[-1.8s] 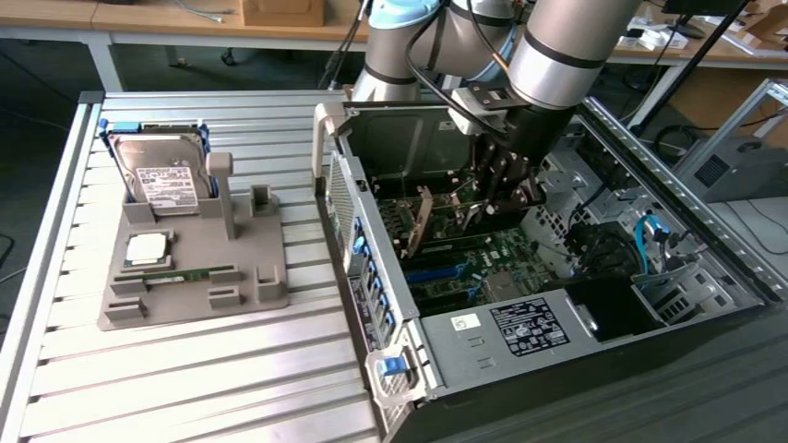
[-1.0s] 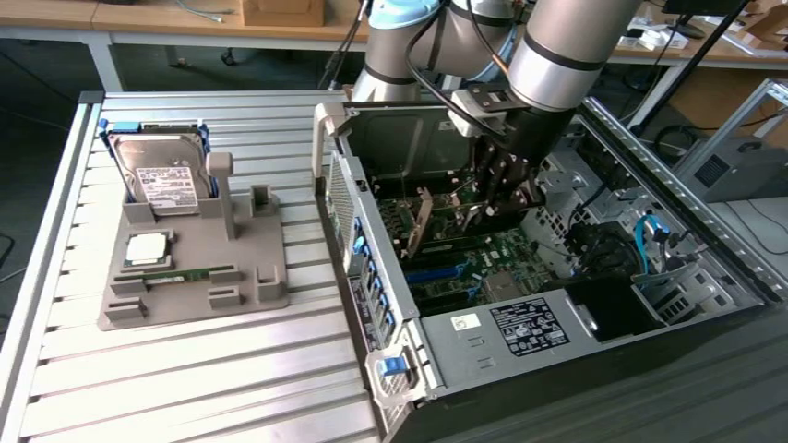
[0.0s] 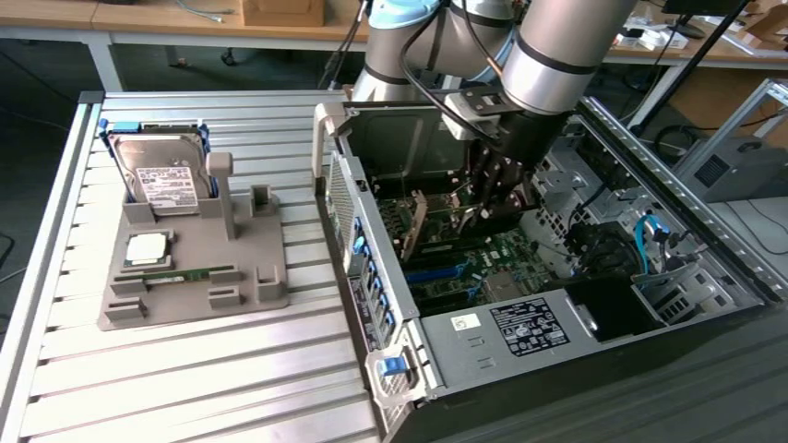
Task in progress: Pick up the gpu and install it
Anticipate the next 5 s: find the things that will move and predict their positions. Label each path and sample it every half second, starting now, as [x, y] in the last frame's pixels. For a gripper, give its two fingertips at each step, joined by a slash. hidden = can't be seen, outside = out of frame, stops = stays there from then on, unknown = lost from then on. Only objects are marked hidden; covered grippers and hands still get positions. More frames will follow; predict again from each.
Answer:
graphics card with metal bracket: [463, 229] [462, 230] [460, 232] [457, 235] [455, 237] stops
gripper: [472, 212]/[478, 221] [470, 213]/[476, 223] [469, 214]/[475, 224] [468, 215]/[473, 225] [464, 220]/[469, 230] stops

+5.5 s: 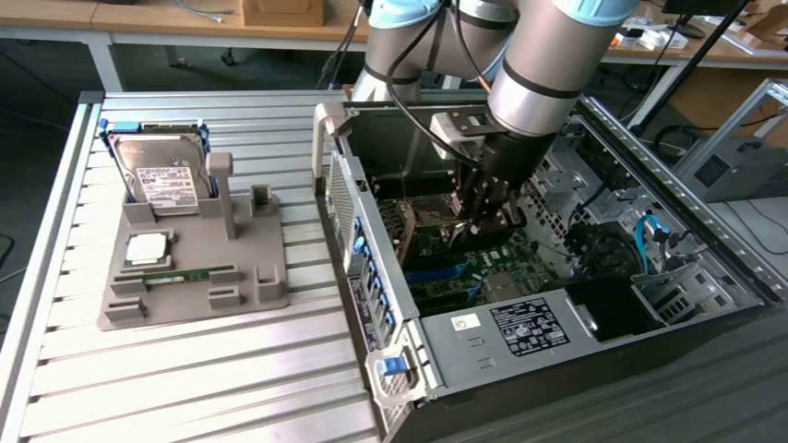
graphics card with metal bracket: [452, 244] [452, 246] [450, 249] [448, 252] [445, 254] [441, 256] [438, 258] [435, 260] [432, 262] stops
gripper: [462, 227]/[467, 237] [462, 228]/[467, 239] [463, 232]/[468, 242] [459, 235]/[464, 246] [457, 237]/[461, 248] [453, 239]/[458, 250] [448, 242]/[453, 252] [445, 244]/[450, 254] [444, 246]/[448, 257] stops

